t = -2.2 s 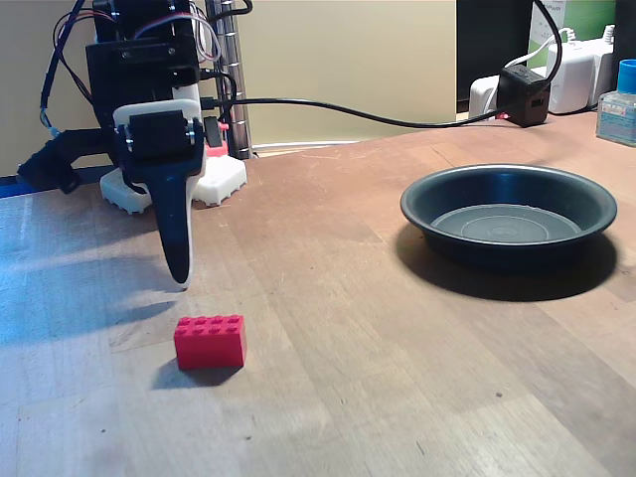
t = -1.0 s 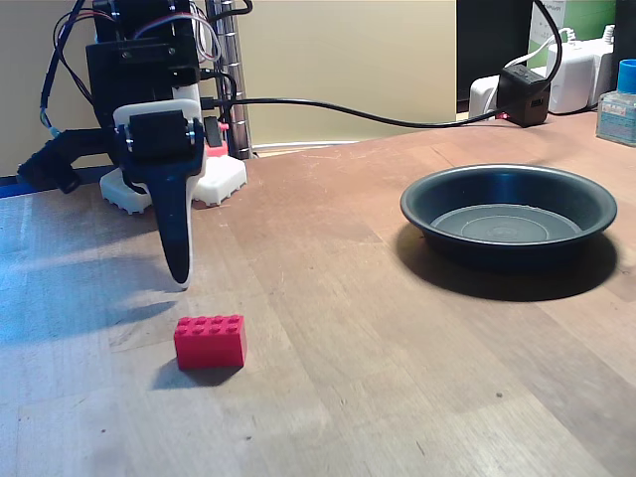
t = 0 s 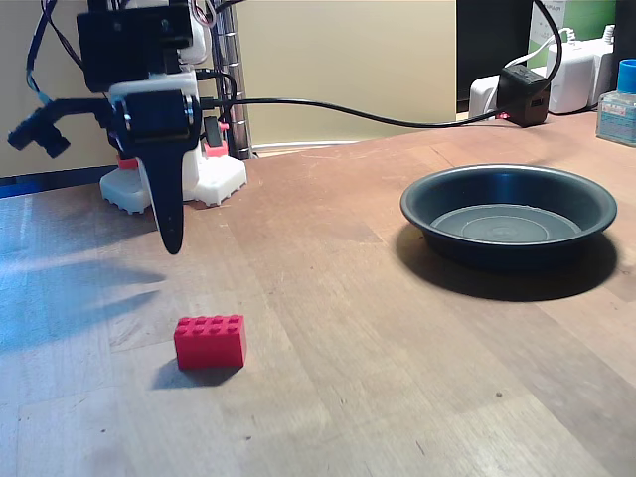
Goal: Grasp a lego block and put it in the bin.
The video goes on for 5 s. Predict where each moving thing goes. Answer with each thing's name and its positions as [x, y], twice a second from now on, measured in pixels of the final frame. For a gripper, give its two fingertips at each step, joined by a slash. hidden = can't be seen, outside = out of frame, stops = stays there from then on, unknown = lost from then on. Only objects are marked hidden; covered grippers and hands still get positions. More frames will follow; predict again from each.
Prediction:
red lego block: [210, 343] [210, 343] [210, 343] [210, 342] [212, 337] [214, 333] [214, 333] [208, 328] [206, 314] [293, 219] [385, 176]
robot gripper: [173, 252]/[172, 248] [183, 281]/[177, 264] [193, 309]/[181, 280] [204, 332]/[188, 294] [221, 333]/[205, 301] [237, 334]/[222, 307] [235, 338]/[220, 309] [232, 348]/[219, 320] [228, 336]/[217, 309] [312, 241]/[304, 218] [401, 197]/[396, 180]

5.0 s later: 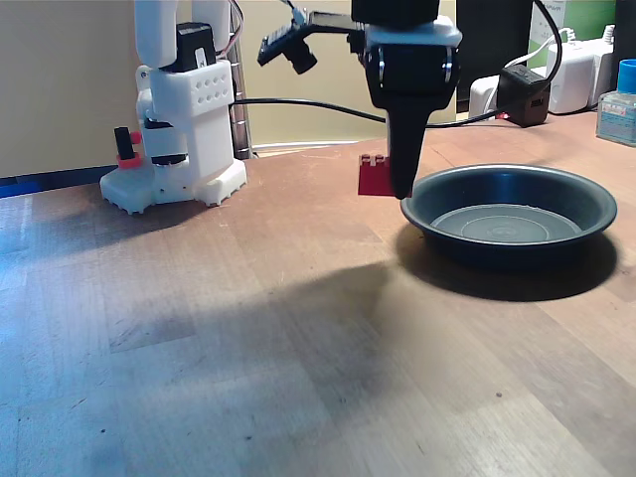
red lego block: [385, 176] [454, 181] [486, 194] [486, 223] stops
robot gripper: [401, 197]/[396, 180] [467, 200]/[460, 184] [501, 216]/[494, 199] [494, 222]/[491, 199] [384, 219]/[380, 203] [274, 216]/[269, 207] [181, 225]/[174, 218] [162, 272]/[155, 259] [169, 286]/[165, 284] stops

